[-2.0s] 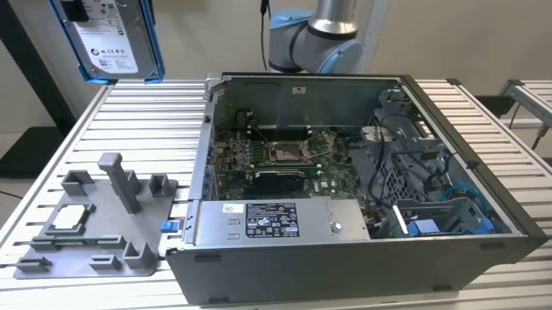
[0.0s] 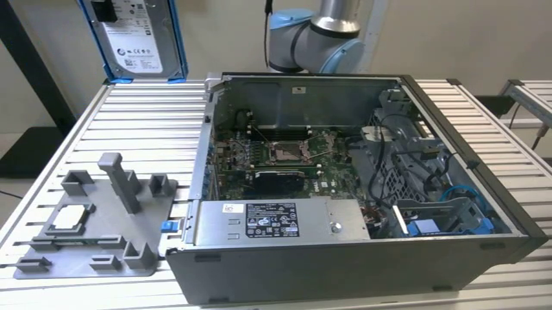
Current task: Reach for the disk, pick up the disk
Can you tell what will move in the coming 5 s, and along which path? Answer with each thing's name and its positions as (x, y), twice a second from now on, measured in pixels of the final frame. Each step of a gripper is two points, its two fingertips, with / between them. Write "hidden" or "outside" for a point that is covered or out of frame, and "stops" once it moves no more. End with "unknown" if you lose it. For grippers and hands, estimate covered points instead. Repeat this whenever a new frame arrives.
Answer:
hard disk in blue caddy: (135, 36) (140, 36) (147, 36) (154, 36) (161, 36) (167, 36) (175, 36) (183, 36) (191, 36) (199, 36) (208, 36)
gripper: (113, 15)/(113, 15) (120, 15)/(120, 15) (128, 15)/(128, 15) (135, 15)/(135, 15) (142, 15)/(142, 15) (148, 15)/(148, 15) (156, 15)/(156, 15) (164, 15)/(164, 15) (173, 15)/(173, 15) (181, 15)/(181, 15) (190, 16)/(190, 16)

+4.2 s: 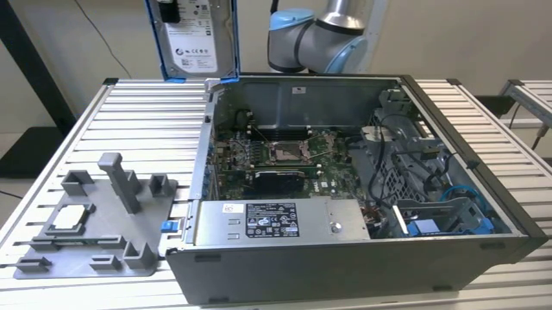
hard disk in blue caddy: (194, 36) (202, 36) (211, 36) (219, 36) (228, 36) (239, 36) (248, 36) (257, 36) (266, 36) (275, 36) (284, 36)
gripper: (176, 15)/(176, 15) (185, 15)/(185, 15) (194, 16)/(194, 16) (203, 16)/(203, 16) (212, 16)/(212, 16) (222, 16)/(222, 16) (232, 16)/(232, 16) (242, 16)/(242, 16) (251, 16)/(251, 16) (260, 16)/(260, 16) (269, 17)/(269, 17)

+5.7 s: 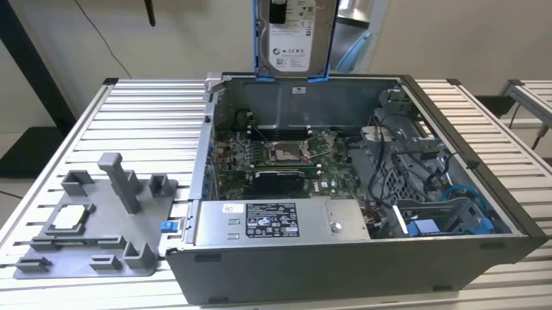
hard disk in blue caddy: (295, 36) (303, 36) (312, 36) (320, 36) (329, 36) (338, 36) (347, 36) (356, 36) (363, 36) (371, 36) (378, 36)
gripper: (281, 17)/(281, 17) (290, 17)/(290, 17) (298, 17)/(298, 17) (307, 17)/(307, 17) (317, 17)/(317, 17) (327, 17)/(327, 17) (337, 18)/(337, 18) (345, 18)/(345, 18) (354, 18)/(354, 18) (362, 18)/(362, 18) (370, 18)/(370, 18)

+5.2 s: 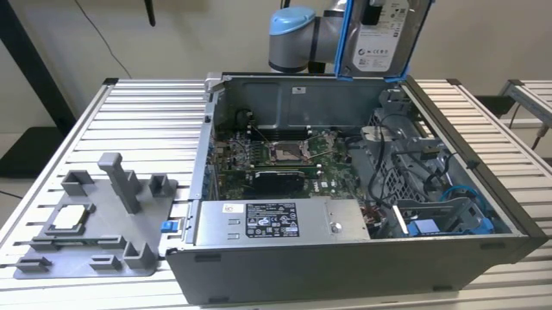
hard disk in blue caddy: (381, 36) (386, 36) (390, 36) (395, 36) (402, 36) (409, 36) (415, 36) (418, 36) (420, 36) (422, 36) (426, 37)
gripper: (372, 18)/(372, 18) (378, 18)/(378, 18) (380, 18)/(380, 18) (387, 18)/(387, 18) (396, 19)/(396, 19) (403, 19)/(403, 19) (408, 19)/(408, 19) (412, 19)/(412, 19) stops

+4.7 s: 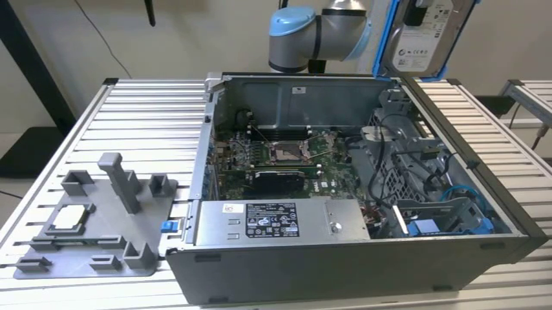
hard disk in blue caddy: (423, 36) (428, 38) (433, 40) (439, 43) (448, 49) (457, 56) (466, 62) (476, 69) (484, 76) (488, 80) (491, 84)
gripper: (415, 19)/(415, 19) (416, 19)/(416, 19) (422, 23)/(422, 23) (430, 30)/(430, 30) (439, 38)/(439, 38) (448, 47)/(448, 47) (456, 55)/(456, 55) (465, 64)/(465, 64) (472, 71)/(472, 71) (477, 77)/(477, 77) (479, 80)/(479, 80)

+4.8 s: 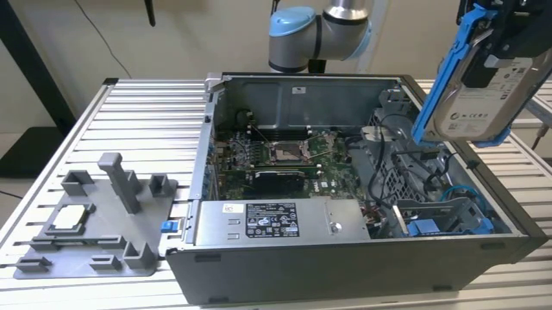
hard disk in blue caddy: (490, 82) (494, 88) (498, 94) (501, 100) (505, 105) (502, 119) (495, 127) (486, 135) (485, 136) stops
gripper: (478, 79)/(478, 79) (480, 82)/(480, 82) (483, 86)/(483, 86) (489, 95)/(489, 95) (494, 109)/(494, 109) (492, 121)/(492, 121) (484, 129)/(484, 129) (476, 136)/(476, 136) stops

